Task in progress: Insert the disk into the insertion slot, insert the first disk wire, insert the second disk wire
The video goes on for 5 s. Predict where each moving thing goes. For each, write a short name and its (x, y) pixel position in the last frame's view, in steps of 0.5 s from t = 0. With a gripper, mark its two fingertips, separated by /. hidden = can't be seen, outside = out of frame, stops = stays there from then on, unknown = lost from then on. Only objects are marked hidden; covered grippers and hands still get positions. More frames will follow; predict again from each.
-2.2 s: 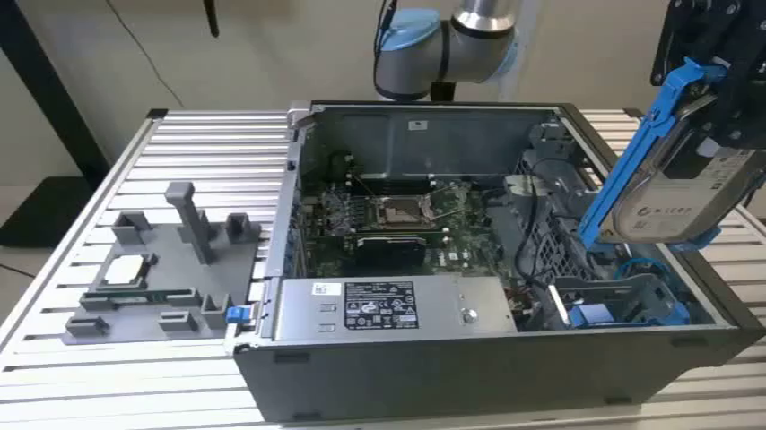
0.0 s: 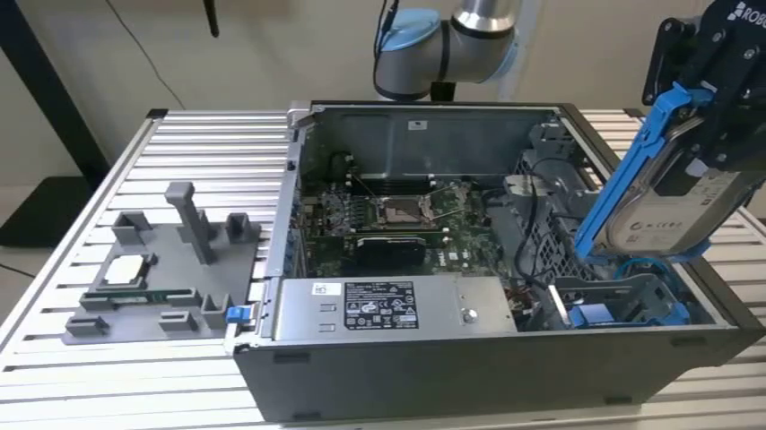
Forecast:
hard disk in blue caddy: (675, 184) (671, 190) (667, 195) (663, 201) (659, 208) (655, 213) (651, 219) (648, 223) (645, 227) (643, 230) (641, 233)
gripper: (659, 180)/(659, 180) (657, 187)/(657, 187) (654, 193)/(654, 193) (651, 198)/(651, 198) (648, 203)/(648, 203) (644, 209)/(644, 209) (642, 214)/(642, 214) (640, 218)/(640, 218) (637, 222)/(637, 222) (636, 226)/(636, 226) (634, 229)/(634, 229)

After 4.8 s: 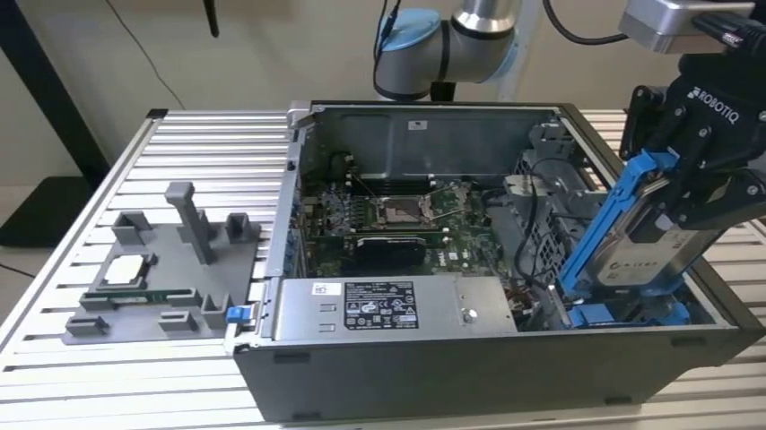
hard disk in blue caddy: (642, 232) (639, 235) (637, 238) (636, 240) (633, 244) (631, 249) (628, 255) (624, 261) (618, 276) (613, 290) (613, 290)
gripper: (635, 228)/(635, 228) (633, 231)/(633, 231) (631, 234)/(631, 234) (629, 237)/(629, 237) (627, 239)/(627, 239) (622, 242)/(622, 242) (618, 248)/(618, 248) (615, 252)/(615, 252) (616, 252)/(616, 252) (620, 246)/(620, 246) (624, 240)/(624, 240)

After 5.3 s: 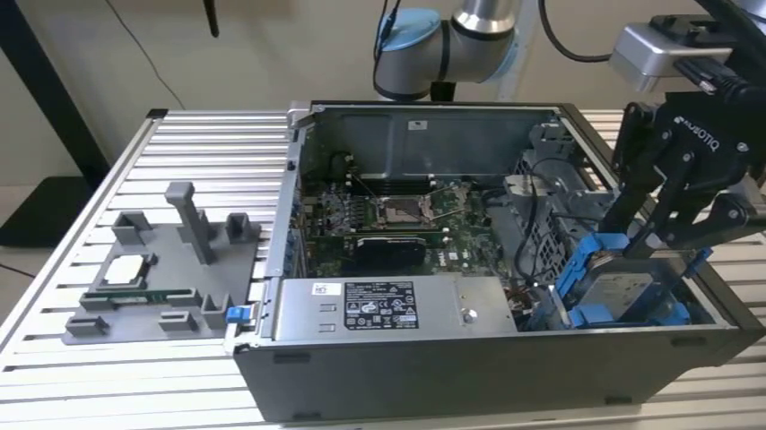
hard disk in blue caddy: (613, 290) (613, 290) (613, 290) (613, 290) (613, 290) (613, 290) (609, 297) (596, 324) stops
gripper: (623, 236)/(627, 241) (611, 191)/(664, 265) (611, 191)/(665, 265) (628, 235)/(628, 235) (630, 231)/(630, 231) (627, 238)/(627, 238) (623, 245)/(623, 245) (619, 252)/(619, 252) (627, 240)/(627, 240) (631, 232)/(631, 232) (634, 225)/(637, 229)

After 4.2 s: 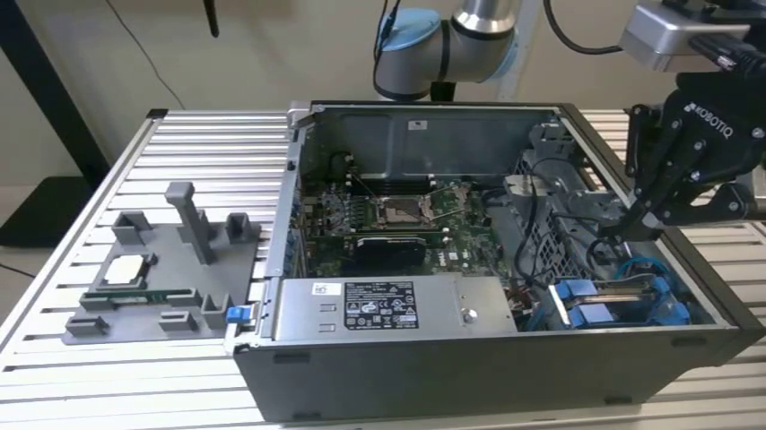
gripper: (630, 234)/(630, 234) (632, 231)/(632, 231) (616, 182)/(669, 253) (604, 175)/(652, 241) (597, 176)/(643, 239) (597, 181)/(643, 245) (594, 186)/(639, 251) (610, 227)/(610, 227) (611, 228)/(611, 228) (611, 229)/(611, 229) (614, 238)/(614, 238)

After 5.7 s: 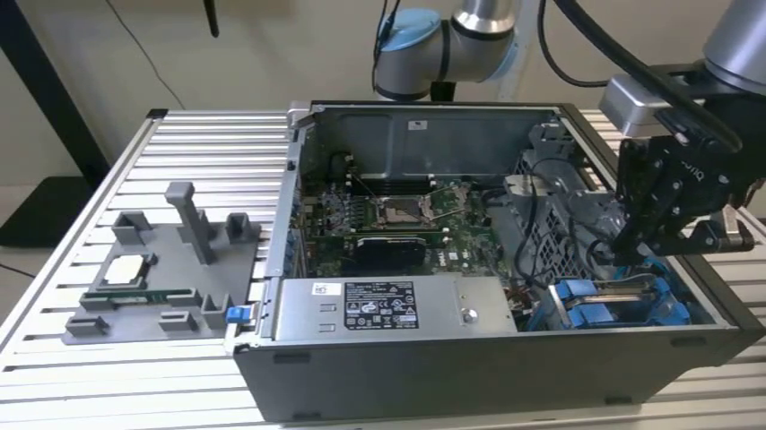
black disk cable: (589, 227) (595, 226) (600, 224) stops
gripper: (626, 256)/(626, 256) (634, 262)/(634, 262) (638, 265)/(638, 265) (640, 266)/(640, 266) (639, 269)/(639, 269) (637, 271)/(637, 271) (636, 273)/(636, 273) (635, 273)/(635, 273) (634, 274)/(634, 274) (632, 277)/(632, 277) (630, 277)/(633, 281)

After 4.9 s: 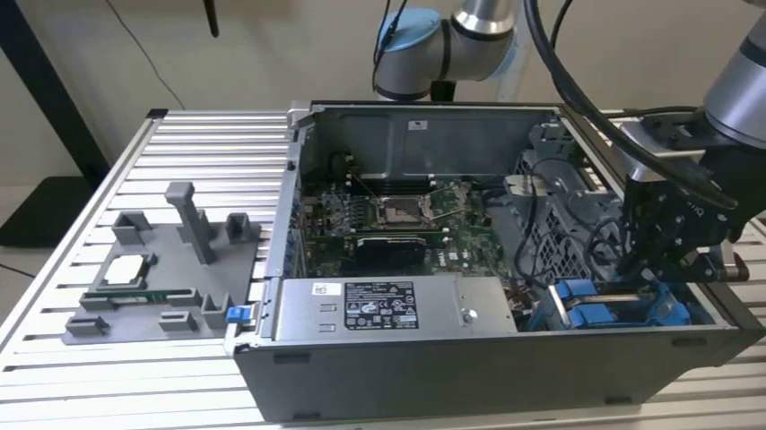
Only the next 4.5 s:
gripper: (631, 279)/(631, 279) (621, 231)/(669, 301) (630, 217)/(681, 287) (635, 206)/(688, 276) (643, 206)/(698, 275) (650, 200)/(704, 267) (642, 188)/(693, 251) (645, 183)/(698, 246) (645, 188)/(696, 251) (645, 189)/(695, 252)

